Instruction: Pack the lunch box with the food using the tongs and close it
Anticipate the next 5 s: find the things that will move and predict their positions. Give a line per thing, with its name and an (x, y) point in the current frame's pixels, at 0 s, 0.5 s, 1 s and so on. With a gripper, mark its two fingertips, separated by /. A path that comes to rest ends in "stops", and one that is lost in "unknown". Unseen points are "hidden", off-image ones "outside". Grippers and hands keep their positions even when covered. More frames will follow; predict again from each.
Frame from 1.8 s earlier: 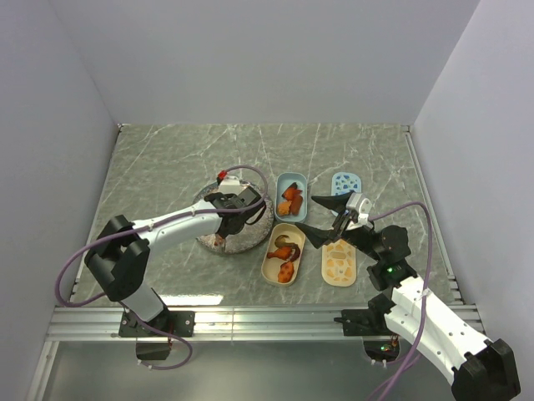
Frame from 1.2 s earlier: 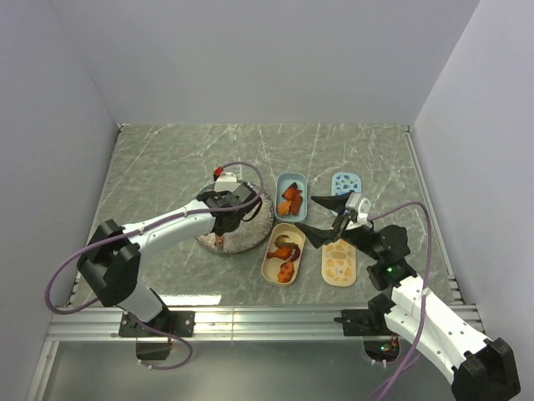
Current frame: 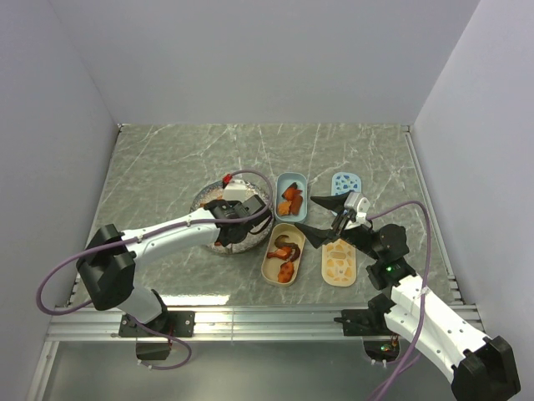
metal tongs: (226, 224) (228, 232) (229, 236) (229, 233) (231, 230) (228, 223) (240, 213) (266, 212) (276, 226) (272, 250) (270, 271)
orange chicken leg piece: (221, 200) (223, 202) (225, 205) (225, 204) (227, 204) hidden hidden hidden hidden (278, 221) (277, 240)
robot's left gripper: (218, 227)/(231, 227) (221, 235)/(234, 235) (223, 240)/(235, 240) (221, 235)/(236, 235) (227, 233)/(237, 234) (222, 225)/(231, 225) (232, 216)/(242, 217) (269, 207)/(278, 209) (275, 219)/(284, 222) (273, 244)/(282, 248) (269, 275)/(278, 279)
robot's right gripper: (295, 222)/(310, 197) (295, 222)/(310, 197) (295, 222)/(310, 197) (295, 222)/(310, 197) (295, 222)/(310, 197) (295, 222)/(310, 197) (295, 222)/(310, 197) (307, 217)/(326, 194) (324, 200)/(349, 187) (330, 196)/(355, 186) (331, 196)/(356, 188)

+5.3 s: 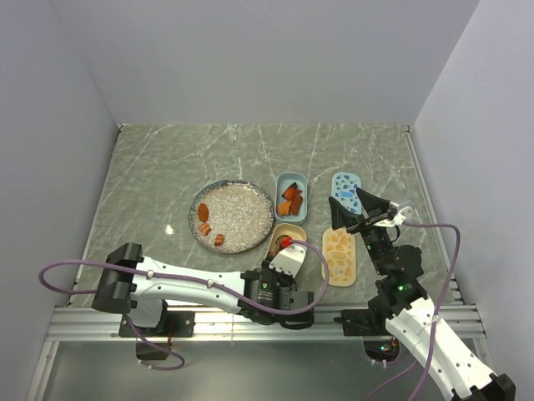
metal tongs: (269, 279) (268, 278) (233, 267) (210, 261) (214, 264) (219, 268) (221, 272) (227, 267) (248, 246) (267, 242) (267, 254)
robot's left gripper: (267, 277)/(277, 281) (262, 271)/(279, 278) (226, 241)/(243, 242) (205, 257)/(222, 255) (215, 260)/(229, 259) (216, 268)/(228, 268) (218, 271)/(228, 272) (221, 268)/(228, 269) (260, 235)/(267, 237) (277, 241)/(283, 243) (273, 255)/(279, 257)

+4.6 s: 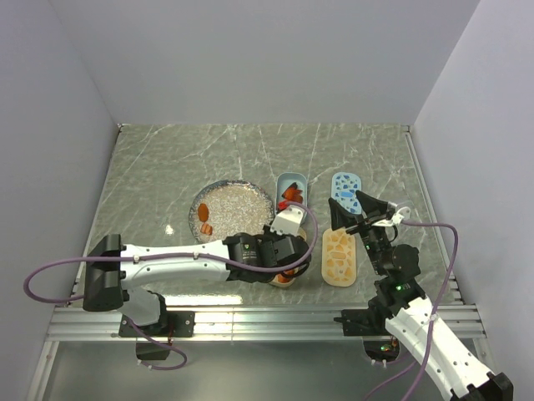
metal tongs: (270, 248) (267, 257) (261, 258) (255, 257) (226, 249) (209, 248) (212, 255) (214, 256) stops
robot's left gripper: (278, 245)/(284, 247) (273, 256)/(279, 258) (266, 258)/(281, 264) (259, 249)/(272, 252) (210, 242)/(224, 240) (201, 249)/(215, 247) (206, 258)/(218, 257) (208, 259)/(220, 258) (211, 258)/(225, 257) (209, 258)/(222, 258) (212, 259)/(219, 259)

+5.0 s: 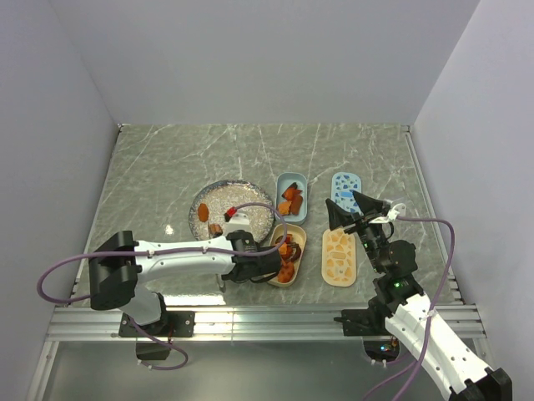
metal tongs: (218, 256) (223, 253) (227, 250) (229, 250) (230, 250) (230, 251) (232, 252) (234, 252) (235, 252) (237, 253) (228, 257)
striped pork belly cube: (215, 229) (219, 228) (223, 228) (223, 228) (223, 228) (224, 228) (229, 227) (235, 227) stops
robot's left gripper: (212, 259)/(219, 259) (216, 253)/(227, 254) (220, 251)/(232, 252) (222, 248)/(234, 249) (226, 250)/(238, 251) (224, 252)/(236, 254) (228, 253)/(236, 255) (231, 252)/(237, 253) (231, 249)/(242, 251) (238, 248)/(250, 251) (234, 251)/(247, 255)

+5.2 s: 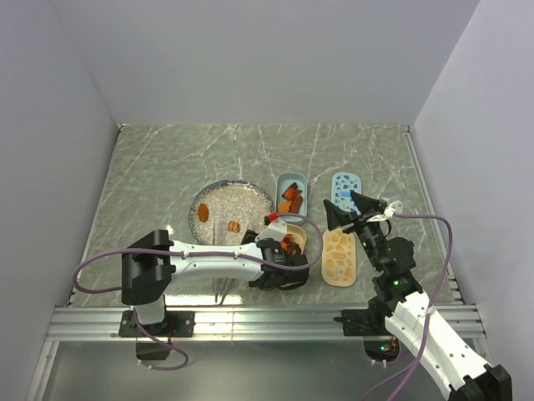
metal tongs: (219, 261) (214, 261) (213, 261) (213, 261) (218, 259) (222, 260) (221, 258) (207, 239) stops
robot's left gripper: (236, 251)/(248, 255) (226, 251)/(248, 256) (207, 267)/(236, 270) (201, 268)/(230, 266) (210, 265)/(229, 264) (216, 269)/(223, 269) (217, 264)/(227, 265) (200, 244)/(213, 243) (197, 241)/(209, 241) stops

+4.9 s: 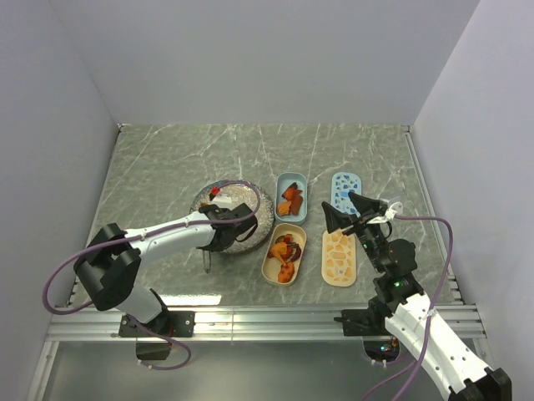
metal tongs: (206, 236) (208, 233) (212, 227) (216, 230) (219, 231) (221, 229) (223, 226) (249, 225) (274, 221) (284, 221) (285, 221)
oval orange-brown food piece: (204, 210) hidden hidden (222, 197) (224, 198) (227, 196) (229, 194) (253, 197) (280, 194) (289, 195) (290, 195)
robot's left gripper: (200, 243)/(207, 244) (201, 237)/(207, 238) (204, 235)/(212, 236) (205, 237)/(218, 239) (205, 240)/(218, 243) (208, 241)/(215, 243) (213, 235)/(220, 236) (247, 225)/(254, 227) (275, 221)/(282, 224) (282, 223)/(288, 227) (280, 222)/(292, 228)

